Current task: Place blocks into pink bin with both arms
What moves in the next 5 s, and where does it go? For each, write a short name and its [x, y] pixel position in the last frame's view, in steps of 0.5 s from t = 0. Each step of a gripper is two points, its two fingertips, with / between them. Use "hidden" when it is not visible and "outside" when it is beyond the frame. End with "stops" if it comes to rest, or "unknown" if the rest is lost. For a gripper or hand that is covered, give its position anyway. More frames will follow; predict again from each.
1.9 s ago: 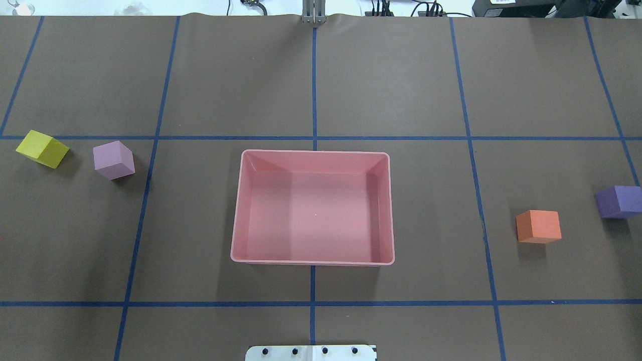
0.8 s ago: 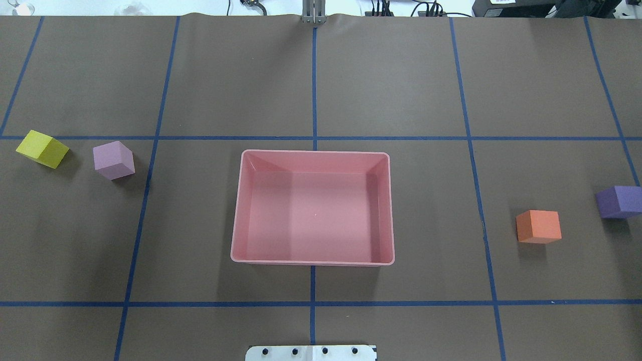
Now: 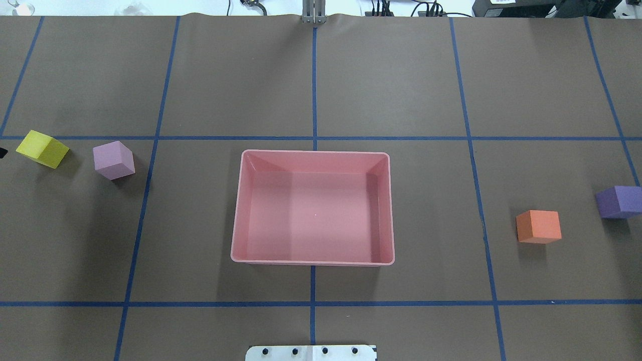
yellow block: [42, 148] [42, 148] [42, 148] [42, 148] [45, 149] [56, 140] [80, 123] [182, 147] [285, 192] [343, 226] [345, 227]
robot's left gripper: outside [9, 144]/[33, 159] [13, 140]/[39, 154] [27, 144]/[53, 158] [35, 147]/[59, 159] [51, 139]/[67, 149] [77, 125]/[96, 130] [175, 150]/[197, 148] [280, 196]/[306, 192] [303, 227]/[343, 225] [302, 228]/[342, 226]
robot's right gripper: outside outside outside outside outside outside outside outside outside [634, 172]/outside [576, 185]/[615, 193]

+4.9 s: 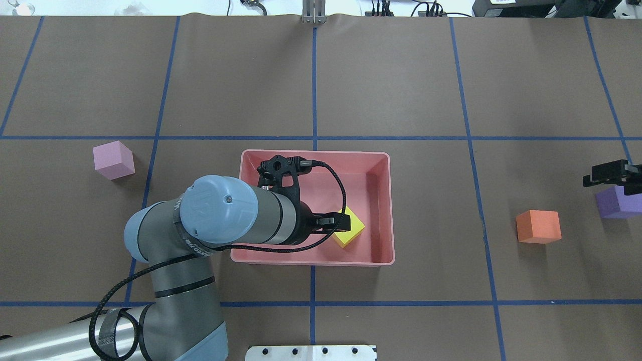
orange block: [539, 227] [539, 227] [539, 227] [539, 227] [539, 227] [531, 224] [515, 199] [488, 174] [407, 184] [338, 207] [310, 230]
robot's left gripper: [302, 228]/[342, 226] [302, 227]/[342, 226] [301, 227]/[341, 225] [301, 227]/[340, 225] [299, 227]/[339, 226] [296, 227]/[335, 226] [249, 203]/[288, 208] [155, 177]/[190, 193] [90, 153]/[121, 174] [40, 130]/[66, 154] [35, 129]/[62, 151]
robot's right gripper: [585, 182]/[624, 190] [540, 204]/[579, 209] [527, 216]/[566, 220] [527, 221]/[566, 224] [524, 227]/[563, 229] [518, 228]/[546, 230] [512, 202]/[538, 207] [474, 168]/[503, 177] [392, 176]/[422, 188] [317, 191]/[346, 204] [275, 187]/[313, 210]

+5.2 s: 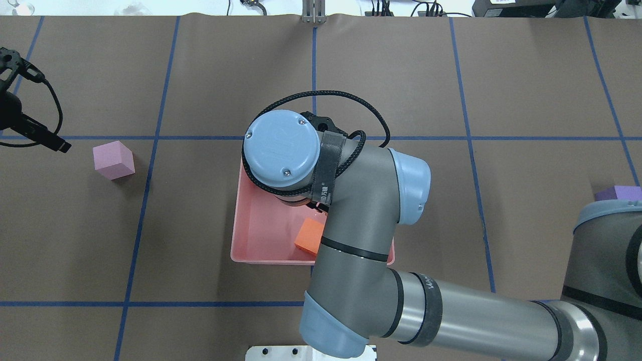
light pink block: [113, 159] [113, 159] [113, 159] [113, 159] [113, 159] [113, 159] [114, 159] [114, 158] [118, 158] [180, 172] [241, 185]
robot's left gripper: [37, 129]/[66, 148] [54, 135]/[87, 138] [75, 162]/[109, 152] [88, 170]/[122, 159] [96, 166]/[129, 155] [102, 173]/[136, 162] [105, 172]/[135, 165] [99, 166]/[126, 161] [107, 161]/[129, 157] [145, 142]/[171, 137] [234, 182]/[261, 176]
robot's right gripper: [283, 183]/[321, 206] [339, 154]/[381, 172] [403, 108]/[449, 122] [469, 87]/[516, 95] [477, 87]/[524, 95] [482, 91]/[528, 98] [489, 99]/[536, 103] [490, 100]/[537, 104] [501, 104]/[548, 106] [559, 120]/[605, 116] [603, 159]/outside

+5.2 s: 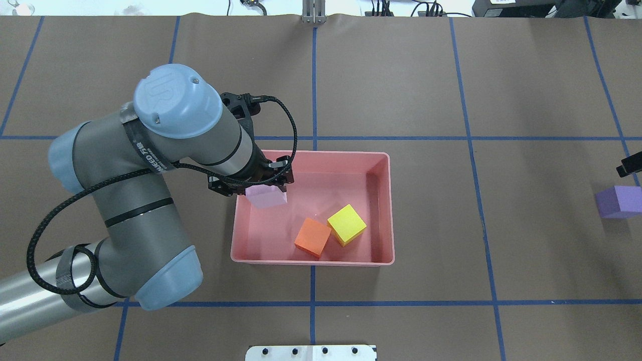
light pink block: [266, 191] [281, 204] [291, 213] stops
dark purple block: [620, 202] [620, 202] [620, 202] [620, 202] [620, 202] [616, 201] [605, 185] [540, 171] [454, 158] [413, 164] [383, 175]
robot's left gripper: [251, 193]/[282, 187] [252, 196]/[296, 189] [253, 197]/[297, 189] [252, 197]/[296, 190] [251, 198]/[295, 190] [248, 194]/[292, 187] [170, 154]/[216, 159] [20, 100]/[62, 120] outside outside outside
robot's right gripper: [622, 172]/outside outside [633, 184]/outside [611, 195]/outside [610, 205]/outside [596, 203]/[632, 204] [588, 193]/[611, 194] [552, 148]/[579, 154] [445, 142]/[471, 153] [352, 163]/[379, 177] [342, 143]/[383, 163]

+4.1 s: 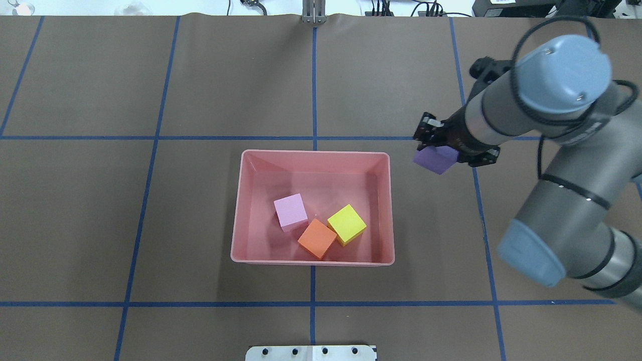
dark purple block: [436, 155] [407, 166] [377, 177] [355, 186] stops
robot's right gripper: [419, 148]/[445, 160] [342, 162]/[373, 178] [352, 134]/[393, 153] [448, 98]/[494, 106] [579, 91]/[626, 89] outside outside outside outside stops

